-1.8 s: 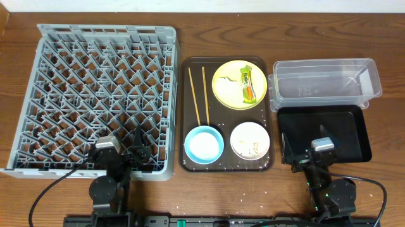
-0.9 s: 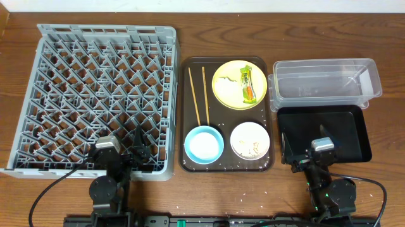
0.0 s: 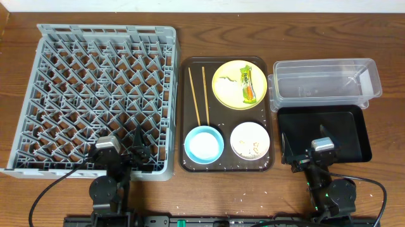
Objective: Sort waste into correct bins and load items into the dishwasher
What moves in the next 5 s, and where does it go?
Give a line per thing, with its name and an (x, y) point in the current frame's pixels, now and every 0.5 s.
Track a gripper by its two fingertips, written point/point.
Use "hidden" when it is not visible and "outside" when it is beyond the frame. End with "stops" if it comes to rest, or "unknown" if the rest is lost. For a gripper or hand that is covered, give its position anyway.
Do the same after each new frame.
white cup: (204, 145) (204, 145) (204, 145) (204, 145) (204, 145) (204, 145) (204, 145) (204, 145) (209, 134) (217, 115) (213, 113)
robot's left gripper: (107, 132)/(137, 127) (107, 132)/(137, 127) (107, 132)/(137, 127) (107, 132)/(137, 127) (110, 131)/(141, 127) (123, 125)/(154, 130) (133, 113)/(162, 114) (137, 120)/(165, 118) (124, 133)/(154, 126) (127, 123)/(157, 117) (175, 101)/(186, 113)
robot's right gripper: (284, 134)/(318, 126) (284, 134)/(318, 126) (284, 133)/(319, 126) (285, 133)/(320, 126) (285, 132)/(317, 128) (278, 138)/(308, 130) (270, 116)/(300, 113) (229, 124)/(254, 118) (210, 141)/(222, 135) (226, 117)/(226, 117) (225, 98)/(225, 98)

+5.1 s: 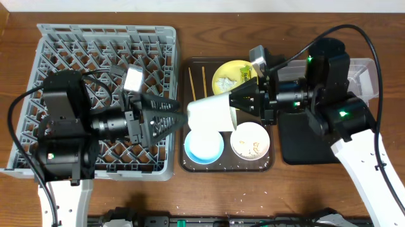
white cup: (212, 113) (201, 111) (190, 109) (115, 120) (72, 148) (76, 154) (80, 154) hidden hidden hidden hidden
crumpled white napkin: (225, 84) (225, 84) (225, 84) (225, 84) (225, 84) (225, 84) (225, 84) hidden (228, 81) (234, 74) hidden
robot's left gripper: (179, 105)/(186, 117) (194, 119)/(195, 132) (189, 111)/(196, 118) (102, 134)/(118, 118) (63, 158)/(77, 137) (64, 164)/(81, 138) (88, 134)/(111, 111) (135, 125)/(167, 125) stops
robot's right gripper: (222, 100)/(222, 100) (200, 106)/(200, 106) (198, 109)/(208, 86) (218, 108)/(241, 93) (219, 111)/(242, 98) (220, 114)/(243, 102) (221, 116)/(243, 109) (211, 95)/(233, 91) (226, 85)/(235, 84) (246, 70)/(246, 70) (286, 75)/(298, 79)

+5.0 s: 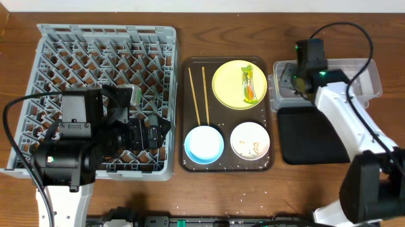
green and orange snack wrapper: (249, 84) (249, 84) hidden hidden (307, 87) stops
pinkish white bowl: (250, 141) (250, 141) (250, 141) (250, 141) (250, 141) (250, 139) (250, 138) (251, 136) (275, 125) (299, 122) (303, 120)
rice and food scraps: (251, 144) (251, 144) (251, 144) (251, 144) (251, 144) hidden hidden hidden hidden (306, 138) (307, 142)
robot's right gripper: (286, 75)/(298, 79) (239, 75)/(258, 73) (247, 88)/(247, 88) (301, 64)/(301, 64) (296, 72)/(310, 79) (241, 131)/(255, 128) (228, 141)/(237, 139) (237, 141)/(237, 141) (262, 123)/(262, 123) (300, 118)/(300, 118) (305, 120)/(305, 120)

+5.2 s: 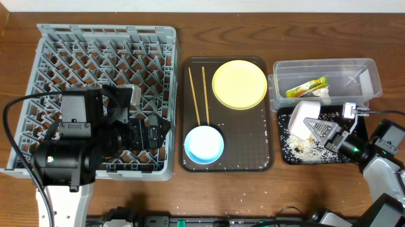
pinkish white bowl: (304, 120) (306, 118) (299, 112) (279, 121) (259, 136) (247, 145) stops
robot's left gripper: (137, 125)/(168, 125) (137, 125)/(168, 125) (137, 125)/(168, 125) (137, 125)/(168, 126) (137, 125)/(168, 125) (137, 123)/(168, 124) (145, 125)/(173, 127) (179, 112)/(201, 117) (199, 99)/(213, 102) (204, 102)/(211, 103) (203, 106)/(204, 107)
robot's right gripper: (305, 119)/(305, 119) (308, 115)/(308, 115) (303, 110)/(303, 110) (281, 104)/(281, 104) (240, 139)/(240, 139) (238, 136)/(253, 133) (227, 118)/(241, 115) (247, 118)/(262, 119) (267, 115)/(291, 120) stops

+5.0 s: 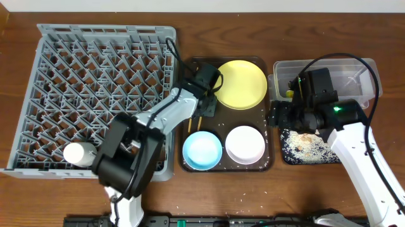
wooden chopstick: (204, 98) (175, 84) (172, 98) (169, 111) (166, 124) stops
wooden chopstick: (193, 100) (193, 100) (193, 100) (193, 100) (193, 100) (194, 101) (183, 103) (163, 105) (161, 113) (160, 120) (160, 120)
robot's left gripper: (202, 107)/(203, 107) (172, 89)/(174, 89) (161, 96)/(166, 96) (190, 90)/(202, 92) (189, 94)/(200, 97) (197, 100)/(198, 100) (189, 87)/(190, 88) (160, 103)/(165, 104) (195, 111)/(209, 115) (227, 132)/(240, 137) (231, 140)/(232, 141)
robot's right gripper: (267, 116)/(291, 121) (267, 116)/(291, 121) (267, 116)/(291, 120) (267, 115)/(291, 120) (266, 114)/(291, 119) (266, 114)/(291, 119) (266, 114)/(291, 119) (266, 114)/(291, 119) (266, 114)/(291, 119) (289, 113)/(318, 127) (288, 114)/(317, 128)

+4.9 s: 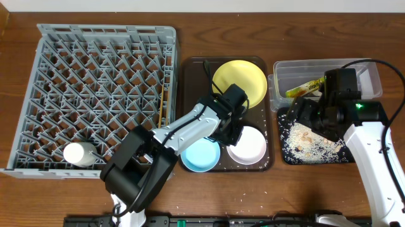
pinkish white bowl: (246, 145) (223, 110) (114, 62) (128, 67) (117, 67) (105, 68) (101, 68) (101, 68) (111, 69) (140, 65) (152, 61)
robot's left gripper: (231, 140)/(232, 141) (201, 105)/(202, 105) (98, 65)/(99, 65) (116, 66)/(117, 66) (95, 66)/(96, 66) (87, 67)/(88, 67) (93, 64)/(94, 64) (87, 65)/(88, 65) (104, 61)/(115, 64) (137, 57)/(153, 61) (139, 78)/(159, 82)

